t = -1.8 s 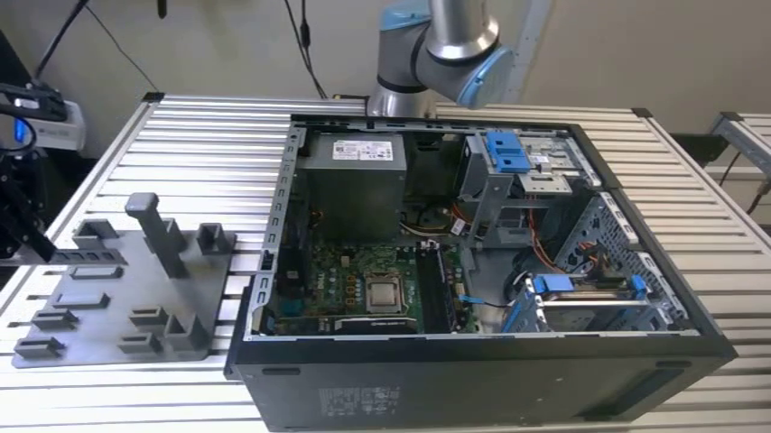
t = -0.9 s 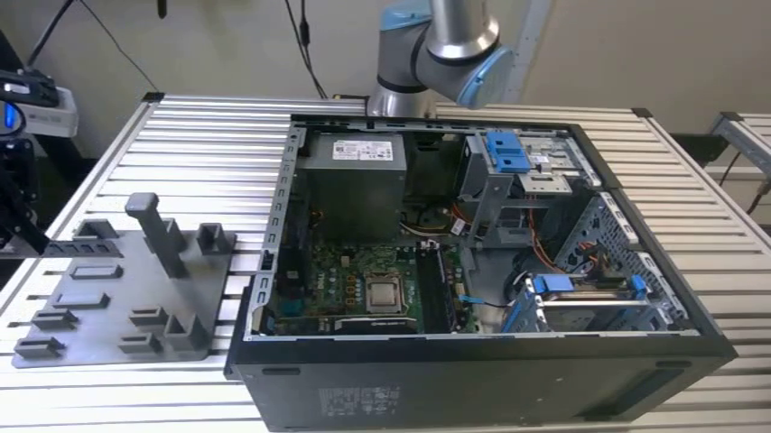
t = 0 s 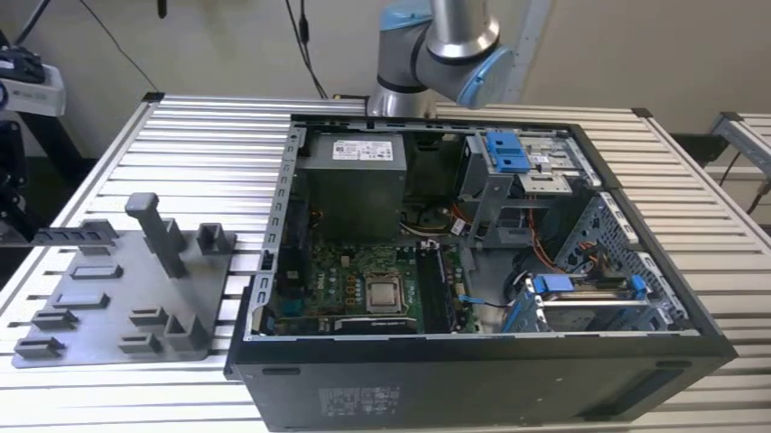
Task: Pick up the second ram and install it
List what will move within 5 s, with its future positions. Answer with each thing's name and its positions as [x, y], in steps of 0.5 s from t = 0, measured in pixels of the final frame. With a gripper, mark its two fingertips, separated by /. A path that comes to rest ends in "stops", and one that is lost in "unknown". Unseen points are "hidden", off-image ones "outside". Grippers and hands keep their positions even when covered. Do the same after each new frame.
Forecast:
RAM stick: [40, 237] [32, 229] [24, 221] [17, 213] [10, 203] [3, 192] [0, 186] [0, 184] [0, 184] [12, 184] [26, 184]
gripper: [23, 238]/[20, 241] [16, 230]/[13, 234] [10, 223]/[7, 227] [2, 214]/outside outside outside outside outside outside outside [10, 187]/[7, 190]

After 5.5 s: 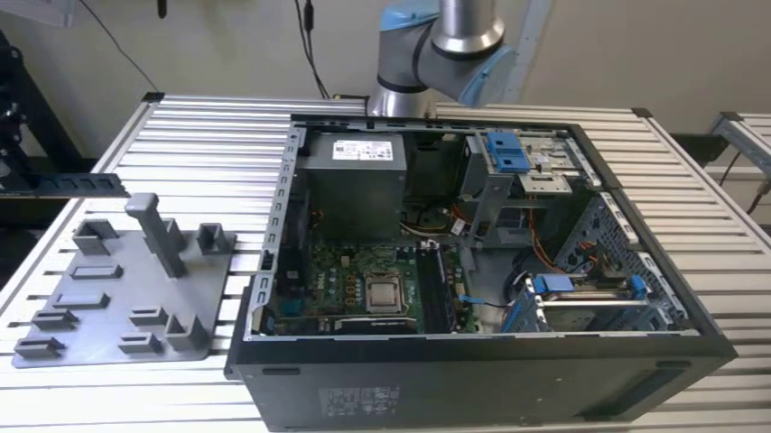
RAM stick: [41, 184] [55, 184] [67, 184] [79, 184] [83, 184] [86, 184] [89, 184] [93, 184] [104, 184] [120, 184] [136, 184]
gripper: [27, 186]/[24, 190] [41, 186]/[39, 190] [53, 185]/[51, 189] [66, 185]/[63, 189] [67, 185]/[65, 189] [67, 185]/[65, 189] [68, 185]/[66, 189] [76, 185]/[74, 189] [88, 185]/[86, 188] [103, 185]/[101, 188] [121, 185]/[119, 188]

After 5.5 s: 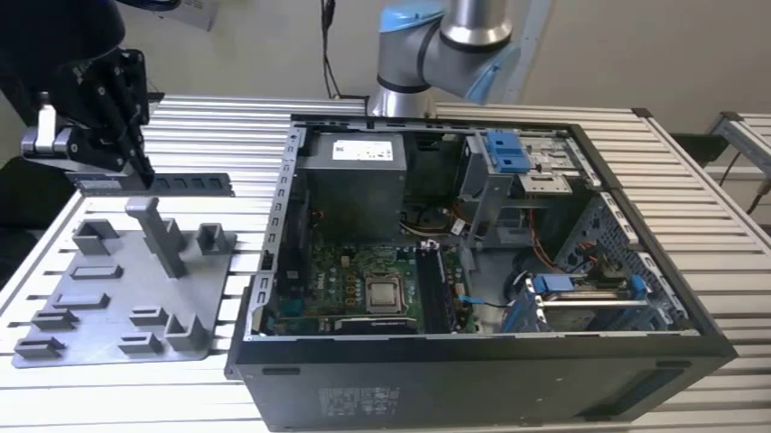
RAM stick: [152, 184] [164, 184] [174, 184] [184, 184] [199, 184] [211, 184] [223, 184] [231, 185] [237, 185] [240, 185] [243, 185]
gripper: [140, 185]/[138, 188] [153, 185]/[151, 188] [160, 185]/[159, 188] [172, 185]/[171, 188] [187, 185]/[185, 188] [200, 185]/[199, 188] [211, 184]/[210, 188] [222, 184]/[221, 188] [229, 184]/[228, 188] stops

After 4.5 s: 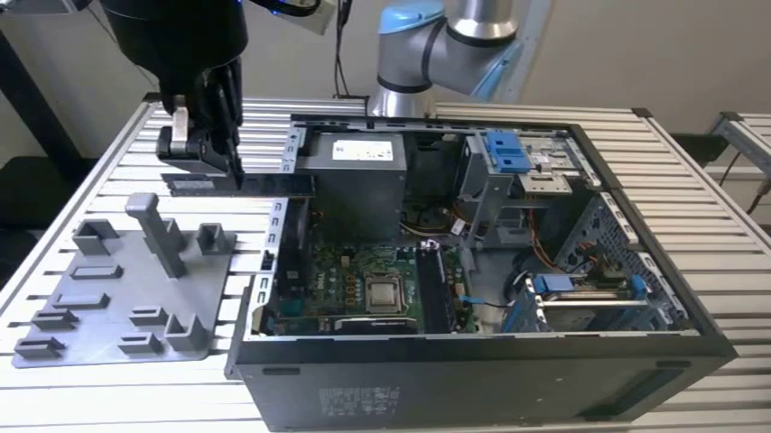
RAM stick: [240, 185] [243, 185] [247, 185] [253, 185] [261, 185] [270, 185] [278, 185] [287, 185] [295, 185] [302, 185] [308, 185]
gripper: [230, 184]/[229, 188] [235, 184]/[234, 188] [237, 184]/[236, 188] [241, 184]/[240, 188] [250, 184]/[249, 188] [259, 184]/[258, 188] [268, 184]/[267, 188] [276, 184]/[276, 188] [285, 184]/[284, 188] [292, 184]/[291, 188] [298, 184]/[297, 188]

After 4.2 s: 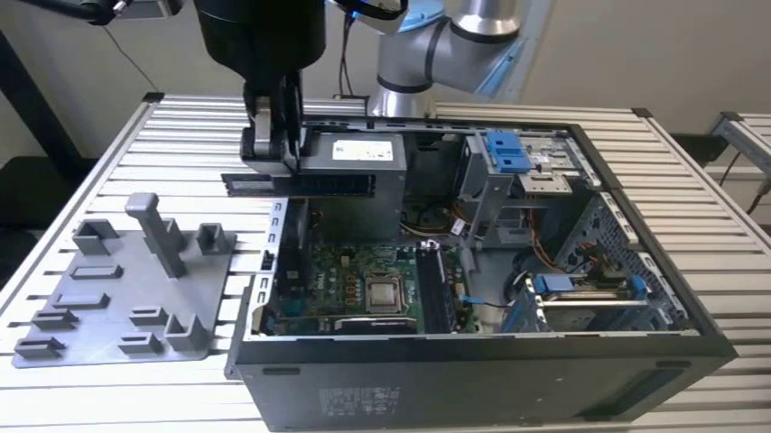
RAM stick: [299, 185] [305, 185] [311, 185] [316, 185] [321, 185] [325, 185] [329, 185] [334, 185] [339, 185] [344, 185] [349, 185]
gripper: [288, 184]/[287, 188] [294, 184]/[294, 188] [299, 184]/[299, 188] [304, 184]/[304, 188] [309, 184]/[309, 188] [313, 184]/[313, 188] [318, 184]/[318, 188] [323, 184]/[323, 187] [328, 184]/[328, 187] [333, 184]/[333, 187] [338, 184]/[338, 187]

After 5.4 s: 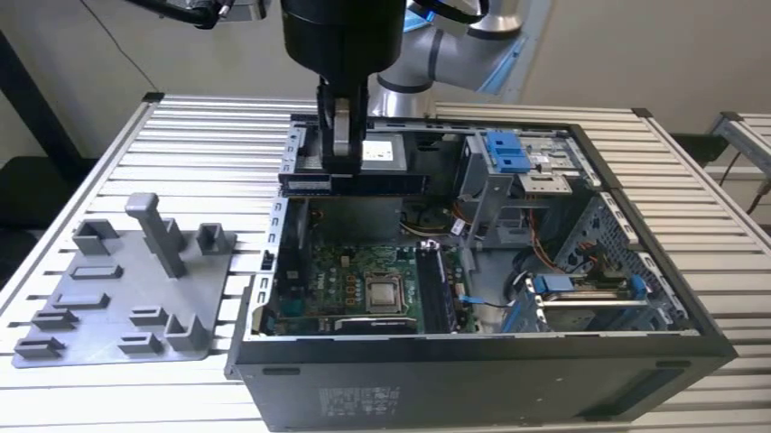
RAM stick: [354, 185] [358, 185] [361, 185] [364, 185] [368, 185] [371, 185] [374, 185] [377, 185] [381, 185] [385, 185] [400, 186]
gripper: [342, 184]/[342, 187] [346, 184]/[346, 187] [350, 184]/[350, 187] [352, 184]/[352, 187] [355, 184]/[355, 187] [358, 184]/[358, 187] [361, 184]/[361, 187] [365, 184]/[365, 187] [368, 184]/[368, 187] [374, 184]/[374, 187] [388, 184]/[389, 187]

